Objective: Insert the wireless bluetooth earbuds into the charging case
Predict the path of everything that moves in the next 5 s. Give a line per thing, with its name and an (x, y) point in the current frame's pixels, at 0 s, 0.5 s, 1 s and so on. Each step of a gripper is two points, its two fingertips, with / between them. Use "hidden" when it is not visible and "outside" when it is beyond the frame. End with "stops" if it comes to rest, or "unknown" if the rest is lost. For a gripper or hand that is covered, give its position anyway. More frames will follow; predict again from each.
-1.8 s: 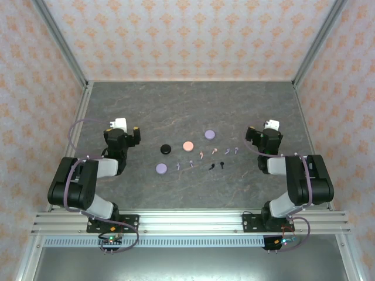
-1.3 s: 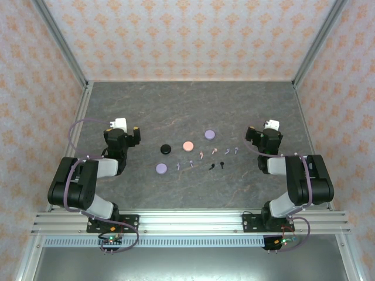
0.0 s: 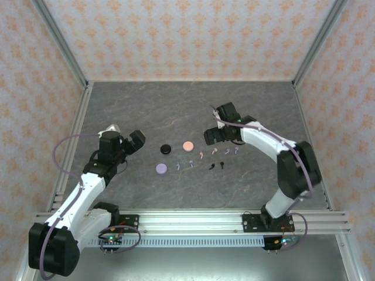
robot's left gripper: (125, 146)/(140, 135) (125, 147)/(140, 136) (125, 147)/(141, 136) (133, 142)/(148, 132) (160, 128)/(172, 123) (186, 128)/(196, 126) (196, 130)/(204, 129) (201, 132)/(207, 132) (202, 132)/(207, 132) stops
robot's right gripper: (209, 138)/(228, 133) (205, 139)/(218, 131) (204, 139)/(214, 133) (206, 139)/(213, 135) (205, 131)/(212, 124) (202, 133)/(209, 124) (202, 133)/(208, 124) (201, 133)/(207, 124) (202, 134)/(208, 125) (201, 137)/(206, 128) (198, 141)/(208, 127)

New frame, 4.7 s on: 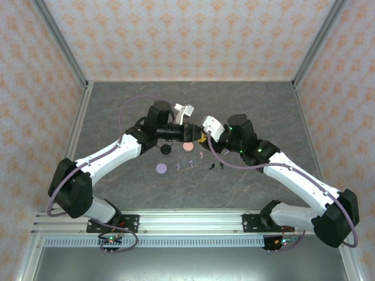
purple charging case: hidden hidden (189, 125) (187, 131) (186, 136) (186, 139) (185, 140) (185, 141) (186, 142) (187, 142) (189, 142)
robot's left gripper: (203, 134)/(206, 134) (200, 130)/(202, 131) (187, 126)/(190, 128) (184, 129)/(186, 132) (184, 137)/(185, 141) (184, 139)/(186, 143) (185, 140)/(186, 143) (184, 140)/(186, 146) (185, 140)/(188, 147) (186, 142)/(188, 145) (190, 143)/(191, 147)
robot's right gripper: (200, 138)/(206, 128) (200, 141)/(213, 124) (206, 146)/(220, 133) (205, 149)/(215, 132) (201, 145)/(206, 127) (195, 146)/(197, 132) (189, 143)/(189, 136) (190, 143)/(190, 139) (190, 143)/(190, 140) (190, 145)/(192, 134) (195, 147)/(201, 131)

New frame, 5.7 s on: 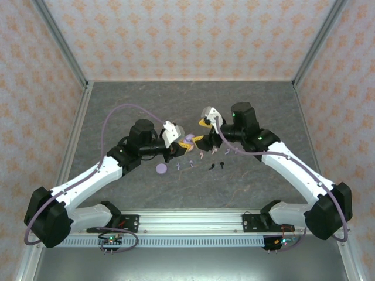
purple charging case: (189, 140) (190, 141) (186, 145) (186, 145) (186, 145) (186, 145) (187, 145) (190, 142) (193, 136) (196, 132) (196, 132)
robot's left gripper: (189, 142)/(190, 145) (190, 144)/(191, 147) (186, 148)/(187, 151) (186, 148)/(187, 151) (186, 148)/(187, 151) (186, 148)/(187, 152) (186, 149)/(188, 152) (191, 145)/(193, 148) (197, 138)/(198, 140) (198, 135)/(200, 137) (198, 135)/(200, 138)
robot's right gripper: (193, 139)/(200, 124) (199, 128)/(208, 116) (218, 140)/(230, 138) (236, 146)/(243, 147) (234, 147)/(240, 148) (234, 148)/(239, 149) (236, 148)/(238, 149) (230, 123)/(232, 123) (209, 120)/(211, 121) (203, 126)/(204, 126) (202, 127)/(203, 127)

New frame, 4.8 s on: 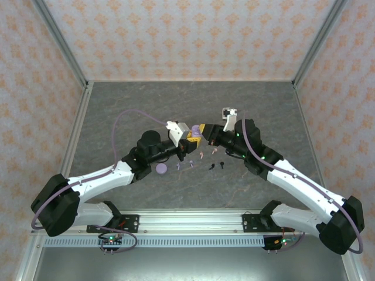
purple charging case: (196, 132) (196, 133) (196, 134) (195, 134) (195, 134) (194, 135) (190, 136) (185, 139) (183, 141) stops
robot's left gripper: (198, 135)/(200, 138) (198, 136)/(200, 139) (197, 137)/(199, 140) (197, 137)/(199, 140) (197, 138)/(199, 140) (197, 138)/(199, 140) (191, 139)/(193, 141) (184, 143)/(186, 146) stops
robot's right gripper: (202, 126)/(203, 126) (201, 128)/(202, 128) (201, 130)/(202, 130) (201, 130)/(203, 130) (201, 132)/(202, 132) (196, 132)/(205, 132) (219, 129)/(232, 131) (227, 151)/(237, 152) (225, 148)/(233, 149) (226, 148)/(231, 149) (228, 149)/(231, 149)

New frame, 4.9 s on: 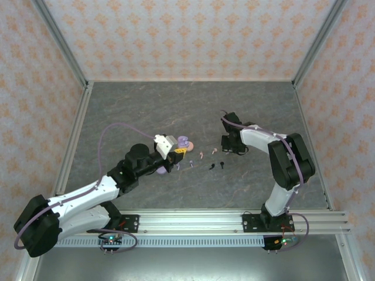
purple charging case: (183, 142) (189, 141) (193, 140) (196, 139) stops
robot's left gripper: (183, 145)/(186, 148) (186, 146)/(189, 149) (199, 141)/(201, 144) (202, 140)/(204, 143) stops
robot's right gripper: (228, 149)/(231, 149) (226, 137)/(229, 138) (215, 129)/(218, 128) (206, 133)/(209, 132) (205, 130)/(207, 128) (202, 130)/(205, 129) (201, 132)/(203, 130) (200, 132)/(202, 131) (203, 132)/(205, 131) (201, 134)/(203, 132) (199, 135)/(203, 133)

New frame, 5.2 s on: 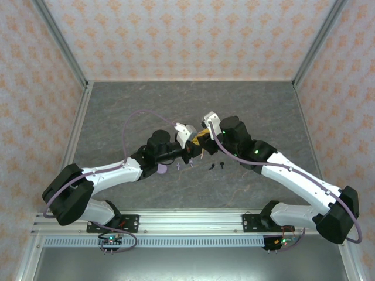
robot's right gripper: (199, 136)/(202, 133) (199, 134)/(204, 130) (200, 130)/(206, 126) (201, 130)/(207, 126) (202, 131)/(209, 128) (206, 128)/(213, 125) (204, 137)/(210, 136) (201, 139)/(207, 138) (198, 139)/(204, 138) stops

